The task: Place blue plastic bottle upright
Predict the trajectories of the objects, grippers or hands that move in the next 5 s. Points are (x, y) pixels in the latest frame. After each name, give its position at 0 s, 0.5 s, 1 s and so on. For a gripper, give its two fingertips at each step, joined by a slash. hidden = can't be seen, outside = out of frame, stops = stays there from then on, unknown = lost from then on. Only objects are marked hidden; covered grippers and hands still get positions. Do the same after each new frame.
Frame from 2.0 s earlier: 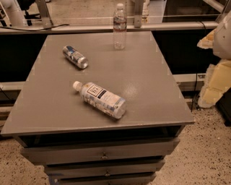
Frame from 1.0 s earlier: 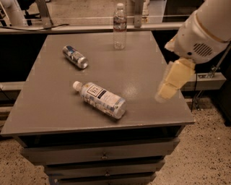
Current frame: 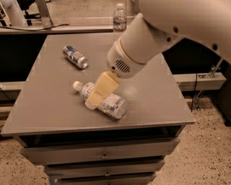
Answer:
plastic bottle with blue and white label: (101, 100) (101, 100) (101, 100) (101, 100) (102, 95) (104, 89) (106, 79) (111, 70) (116, 64) (121, 60) (126, 62)
robot gripper with yellow fingers: (90, 106)/(105, 79) (80, 110)/(100, 82) (76, 111)/(99, 85) (82, 109)/(101, 87) (92, 102)/(101, 89) (94, 96)/(102, 83) (96, 86)/(104, 74) (100, 75)/(108, 63) (105, 68)/(114, 55) (111, 65)/(119, 51) (117, 67)/(126, 53)

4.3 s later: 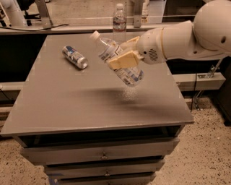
plastic bottle with blue and white label: (119, 60) (124, 61) (129, 62) (133, 63) (135, 62) (137, 62) (139, 67) (141, 71) (143, 71) (145, 71) (146, 71)
robot gripper with yellow fingers: (109, 64)/(117, 51) (115, 66)/(124, 53) (121, 68)/(130, 55) (126, 69)/(135, 56) (129, 68)/(138, 55) (131, 69)/(141, 56) (134, 73)/(143, 60) (135, 76)/(145, 63) (137, 77)/(147, 64) (139, 77)/(151, 65) (147, 83)/(160, 64)

